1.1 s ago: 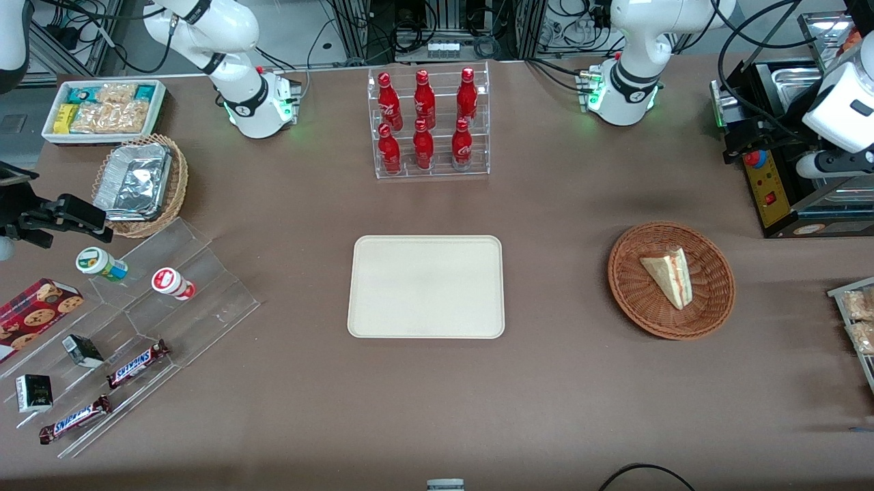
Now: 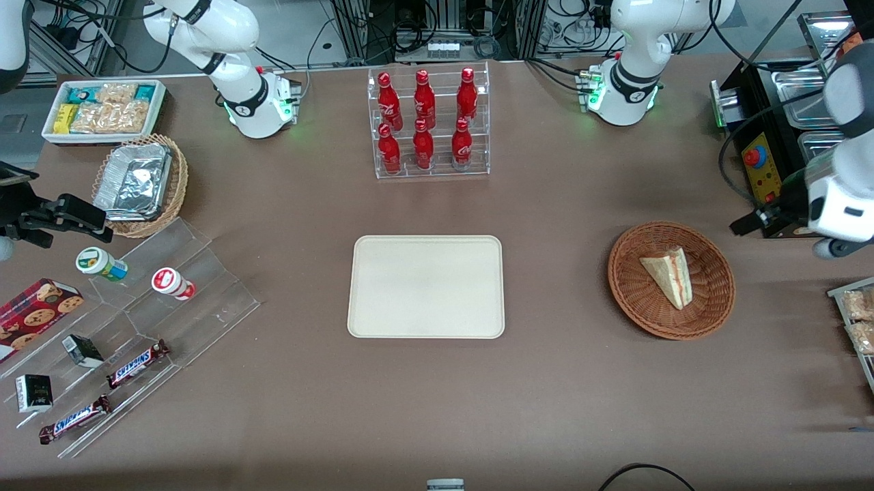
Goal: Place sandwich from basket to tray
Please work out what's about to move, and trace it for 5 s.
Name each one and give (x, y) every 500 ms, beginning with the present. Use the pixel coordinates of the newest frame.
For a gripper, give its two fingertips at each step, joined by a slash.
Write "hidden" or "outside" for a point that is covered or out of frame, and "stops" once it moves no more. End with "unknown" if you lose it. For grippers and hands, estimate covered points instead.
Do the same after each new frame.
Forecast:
triangular sandwich: (671, 276) (671, 276) (671, 276) (671, 276) (671, 276) (671, 276) (670, 274) (616, 270) (539, 267) (498, 274) (473, 284)
gripper: (734, 230)/(774, 208) (697, 251)/(728, 230) (683, 261)/(710, 240) (677, 266)/(703, 244) (655, 268)/(683, 247) (656, 267)/(682, 247) (668, 266)/(677, 259) (616, 245)/(622, 242) (526, 235)/(532, 234) (471, 251)/(477, 250) (461, 268)/(467, 267)

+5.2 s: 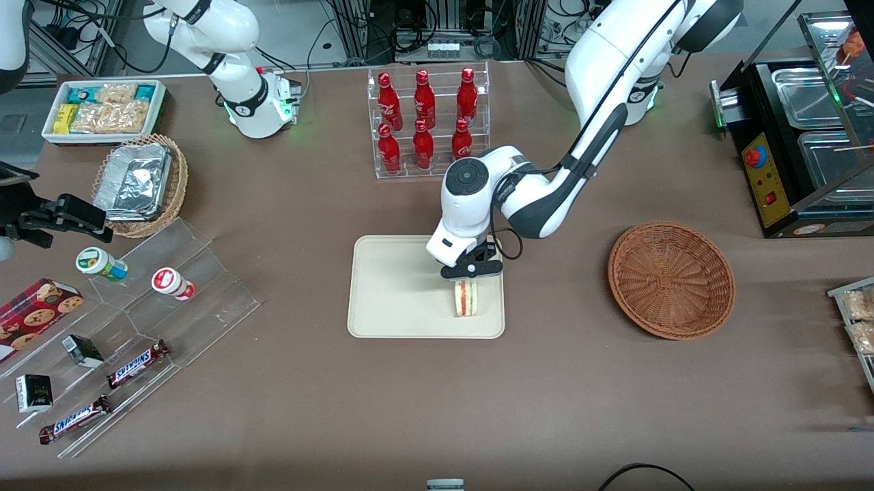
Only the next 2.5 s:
gripper: (463, 270)/(469, 269) (455, 275)/(478, 271) (471, 264)/(510, 250) (528, 244)/(570, 220) (619, 206)/(669, 184) (711, 174)/(765, 163)

